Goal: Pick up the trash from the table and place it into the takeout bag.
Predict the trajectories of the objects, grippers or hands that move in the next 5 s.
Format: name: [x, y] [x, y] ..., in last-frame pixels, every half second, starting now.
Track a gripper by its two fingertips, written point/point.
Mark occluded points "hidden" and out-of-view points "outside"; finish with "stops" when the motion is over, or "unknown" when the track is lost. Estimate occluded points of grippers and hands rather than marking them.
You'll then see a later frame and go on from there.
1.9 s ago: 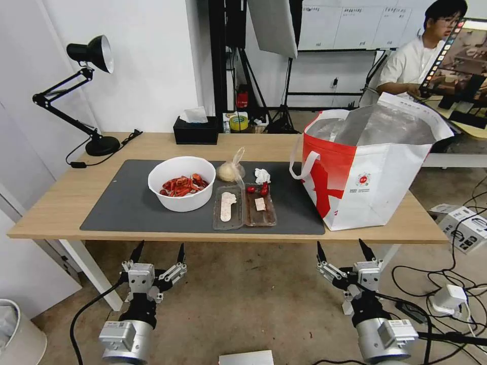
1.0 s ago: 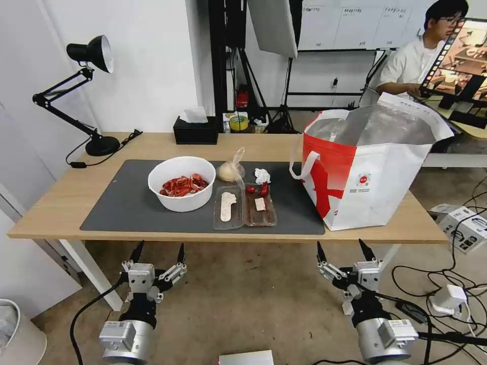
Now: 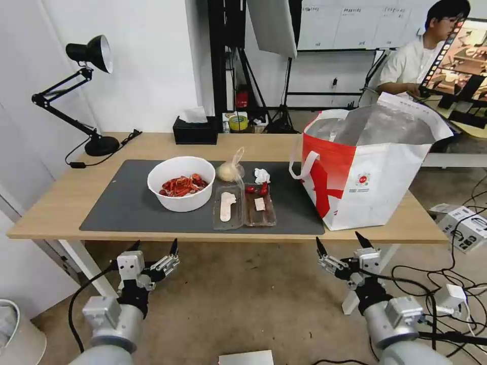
robot's left gripper: [138, 243]/[177, 240] [149, 250]/[186, 246] [155, 248]/[190, 243] [163, 247]/[197, 241] [187, 250]/[216, 238] [219, 248]/[242, 233] [229, 241]/[250, 224] [232, 235]/[252, 217] [238, 232]/[258, 213] [236, 232]/[256, 213] [237, 229]/[255, 209]
robot's right gripper: [357, 235]/[318, 240] [352, 228]/[317, 238] [350, 228]/[315, 238] [350, 227]/[315, 237] [349, 225]/[314, 235] [351, 227]/[316, 237] [352, 229]/[317, 239] stops

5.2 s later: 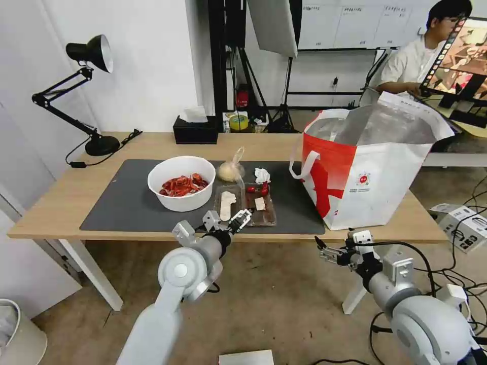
clear plastic clamshell container: [245, 205] [246, 204] [247, 202] [248, 201] [251, 202] [255, 202] stops
robot's left gripper: [236, 229]/[254, 208] [232, 227]/[250, 206] [230, 220]/[247, 199] [226, 209]/[243, 188] [228, 205]/[245, 184] [243, 206]/[261, 185] [263, 207]/[284, 188] [250, 199]/[275, 187] [250, 190]/[265, 191] [251, 201]/[251, 201] [258, 206]/[258, 206]
robot's right gripper: [351, 230]/[316, 238] [349, 231]/[315, 239] [348, 232]/[314, 240] [349, 234]/[315, 242] [349, 233]/[315, 241] [351, 234]/[317, 241] [355, 235]/[320, 242] [352, 234]/[317, 241] [334, 222]/[304, 221] [329, 198]/[304, 189] [315, 200]/[294, 186]

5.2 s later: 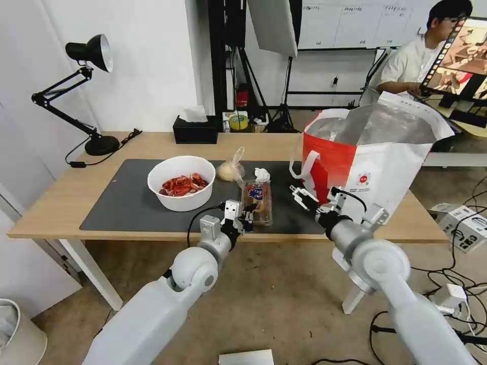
robot's left gripper: [256, 205]/[256, 205] [256, 203]/[256, 203] [259, 205]/[259, 205] [258, 206]/[258, 206] [259, 205]/[260, 205] [262, 205]/[262, 205] [262, 206]/[262, 206] [263, 208]/[263, 208] [262, 207]/[262, 207] [258, 206]/[258, 206] [239, 205]/[240, 205]
robot's right gripper: [307, 199]/[289, 184] [293, 199]/[274, 185] [286, 199]/[266, 185] [277, 194]/[256, 182] [272, 196]/[251, 183] [269, 198]/[248, 186] [265, 197]/[244, 185] [262, 200]/[242, 189] [258, 198]/[248, 193] [254, 196]/[254, 195] [257, 197]/[257, 196]

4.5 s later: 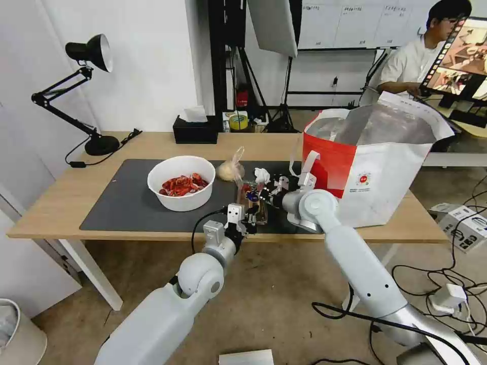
clear plastic clamshell container: [252, 202] [254, 197] [256, 191] [258, 180] [284, 144] [339, 107] [360, 108] [368, 116] hidden hidden hidden
robot's left gripper: [258, 206]/[258, 206] [239, 205]/[240, 205] [221, 205]/[226, 206] [197, 209]/[220, 210] [183, 215]/[215, 217] [187, 216]/[219, 218] [194, 216]/[226, 219] stops
robot's right gripper: [254, 196]/[254, 195] [257, 197]/[257, 196] [260, 188]/[260, 188] [259, 167]/[259, 167] [284, 127]/[284, 127] [342, 89]/[341, 89] [378, 92]/[378, 91] [371, 108]/[371, 108] [361, 119]/[361, 119] [362, 121]/[357, 117] [370, 125]/[356, 110]

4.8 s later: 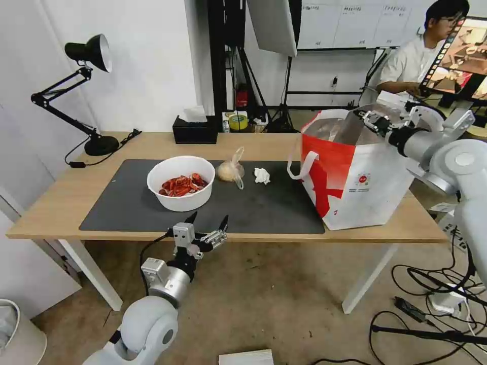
robot's left gripper: [196, 214]/[228, 217] [193, 213]/[225, 215] [183, 207]/[216, 210] [163, 207]/[197, 212] [147, 215]/[181, 219] [147, 229]/[180, 232] [148, 235]/[180, 238] [151, 236]/[182, 240] stops
robot's right gripper: [367, 123]/[356, 112] [373, 124]/[355, 104] [361, 100]/[334, 95] [342, 133]/[312, 144] [320, 180]/[292, 189] [325, 214]/[298, 221] [324, 224]/[296, 230] [323, 223]/[296, 229] [309, 214]/[282, 220] [292, 194]/[265, 199] [276, 178]/[249, 181]

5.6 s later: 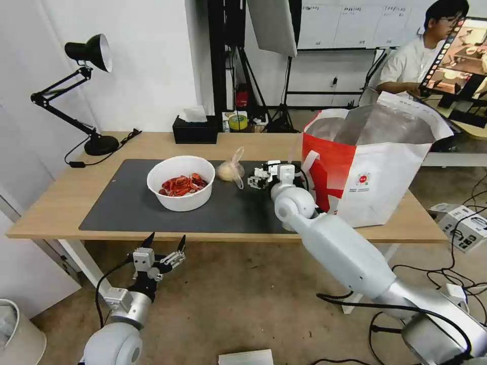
crumpled white tissue: [262, 176] [262, 176] [262, 176] [262, 176] [262, 176] [262, 176] [263, 175] [262, 174] [261, 172] [259, 170] [256, 168]
robot's left gripper: [153, 235]/[185, 237] [154, 233]/[186, 236] [157, 233]/[188, 236] [159, 233]/[191, 236] [159, 234]/[191, 237] [160, 233]/[191, 236] [163, 232]/[194, 236] [162, 232]/[194, 236] [164, 234]/[196, 237] stops
robot's right gripper: [277, 174]/[250, 176] [275, 175]/[249, 176] [272, 170]/[247, 171] [274, 173]/[249, 174] [275, 175]/[250, 176] [275, 178]/[253, 178] [273, 181]/[261, 181] [265, 178]/[263, 178] [267, 176]/[267, 176] [255, 178]/[254, 178] [262, 152]/[262, 152]

